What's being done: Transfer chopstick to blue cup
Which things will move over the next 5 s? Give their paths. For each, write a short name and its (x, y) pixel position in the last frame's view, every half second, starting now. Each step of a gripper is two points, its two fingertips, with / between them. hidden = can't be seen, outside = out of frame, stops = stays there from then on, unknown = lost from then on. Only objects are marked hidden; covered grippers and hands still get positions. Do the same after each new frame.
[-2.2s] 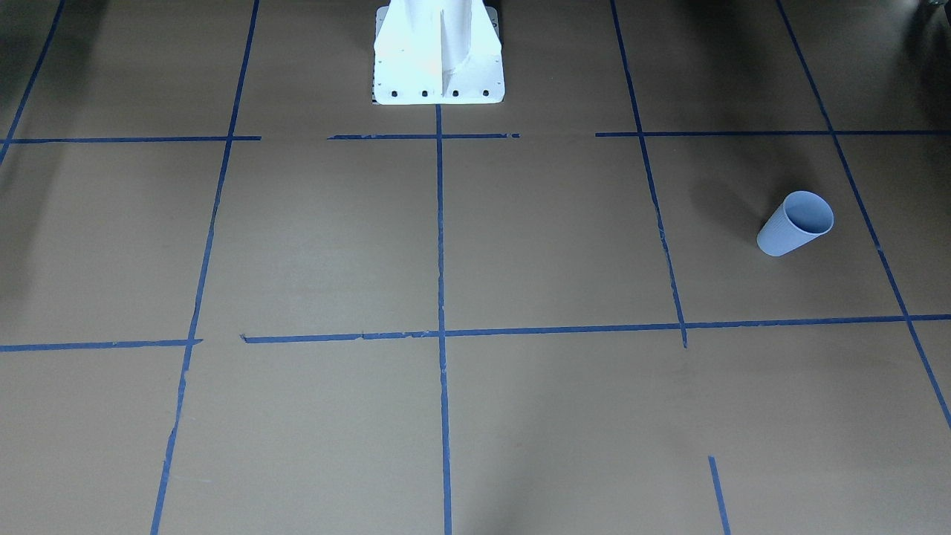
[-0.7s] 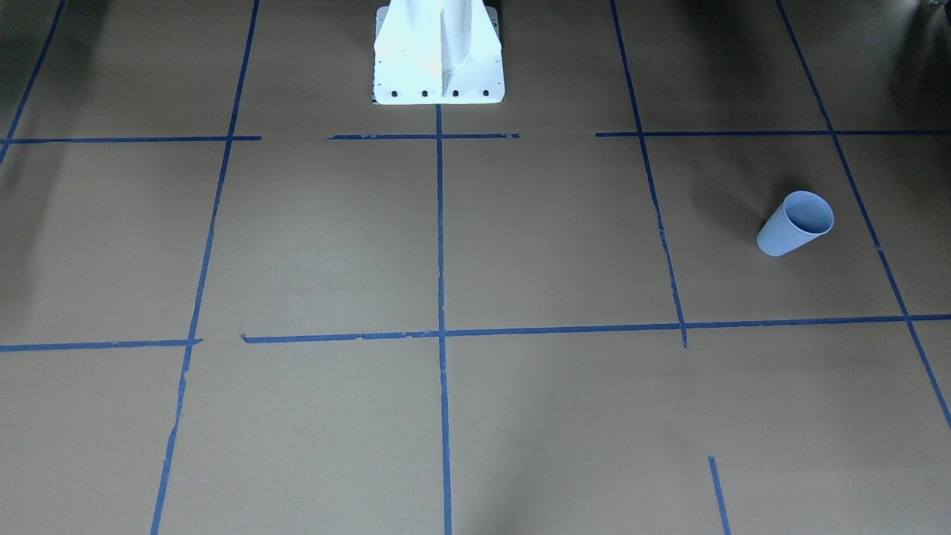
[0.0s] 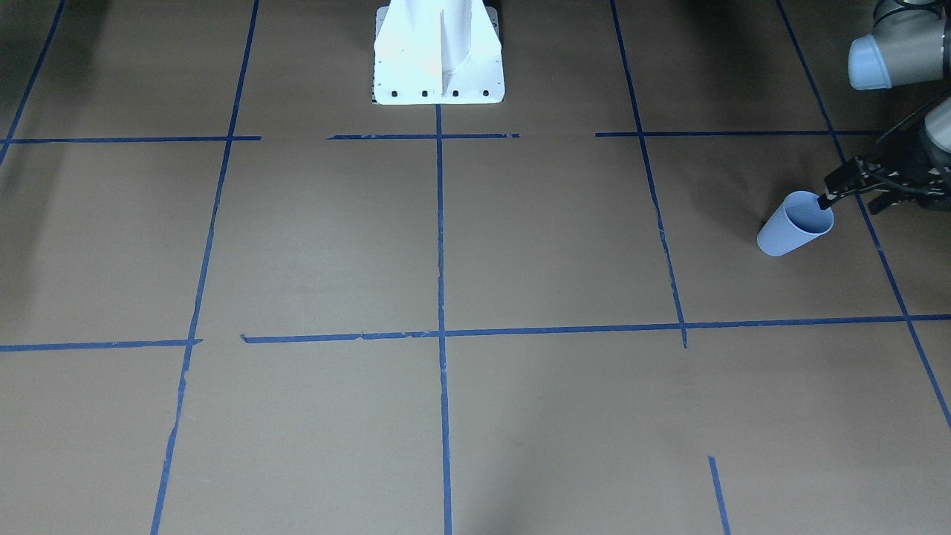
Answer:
blue cup: (795, 223) (794, 223) (794, 223) (786, 214) (705, 191) (594, 175) (521, 204) (449, 233) stops
robot's left gripper: (872, 210)/(824, 205) (848, 210)/(802, 206) (823, 210)/(788, 209) (803, 213)/(800, 213) (767, 177)/(765, 177) (592, 166)/(589, 167) (491, 213)/(489, 213) (472, 227)/(469, 227) (479, 226)/(459, 228) (540, 224)/(485, 231) (689, 226)/(629, 230)

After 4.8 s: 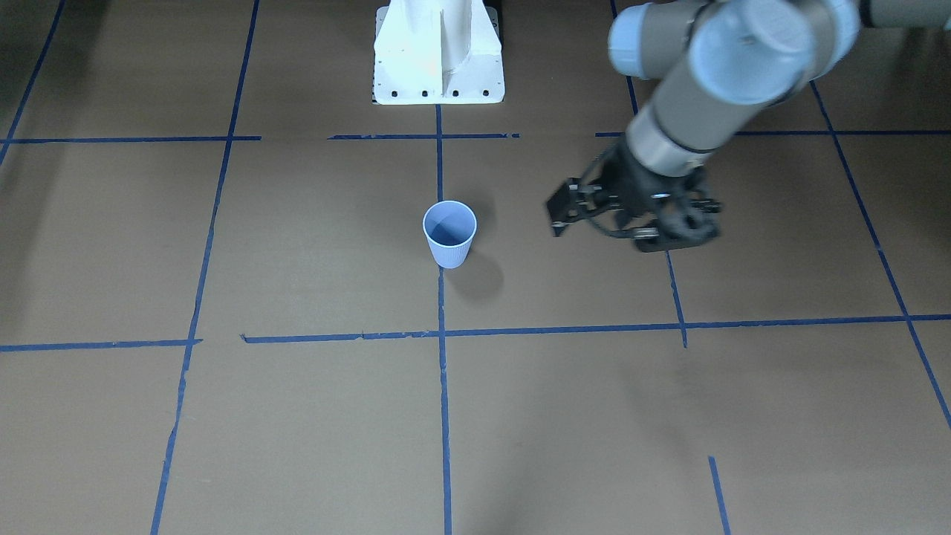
robot's left gripper: (615, 224)/(557, 230) (740, 223)/(680, 225) (753, 223)/(693, 225) stops

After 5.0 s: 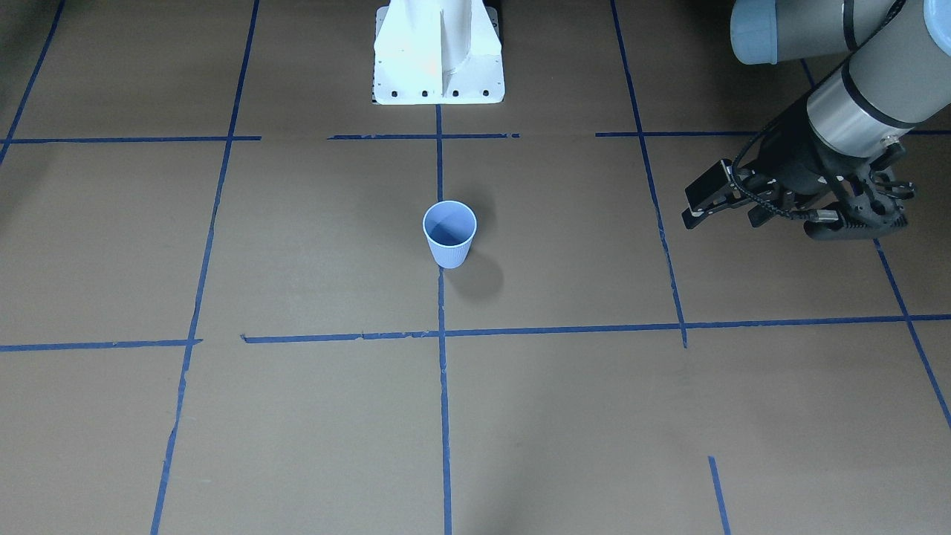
pink chopstick: hidden hidden hidden (18, 220) (124, 196) (261, 188) (369, 206) (424, 221) (437, 233) (449, 245) (452, 244)
robot's left gripper: (749, 221)/(689, 222) (750, 220)/(689, 221) (755, 221)/(694, 222) (817, 235)/(754, 231) (936, 242)/(868, 232) outside outside outside outside outside outside
robot's right gripper: outside outside outside outside (84, 194)/(76, 192) (271, 172)/(263, 170) (382, 196)/(375, 195) (431, 212)/(424, 211) (439, 212)/(432, 211) (458, 209)/(414, 204) (402, 215)/(331, 207)

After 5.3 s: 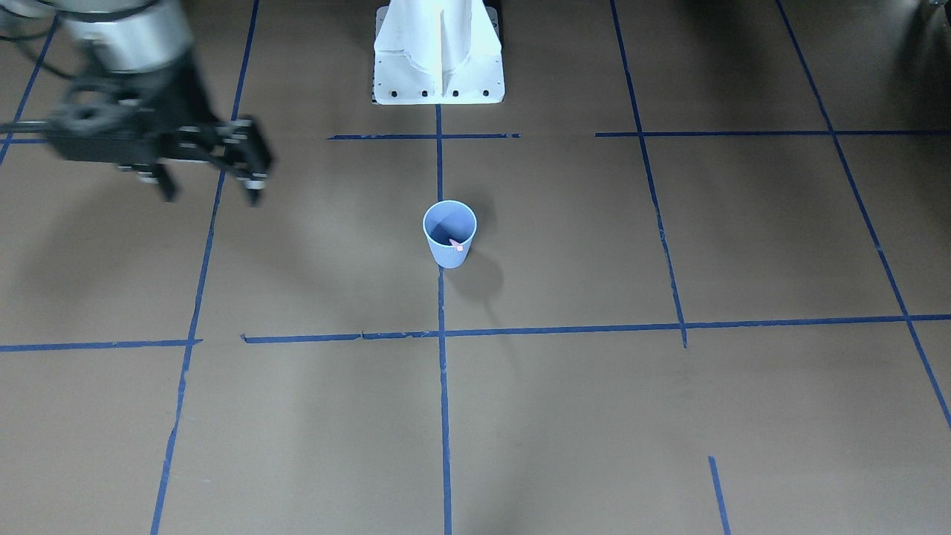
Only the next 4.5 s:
robot's right gripper: (255, 202)/(179, 198) (39, 198)/outside outside outside outside outside outside outside outside outside

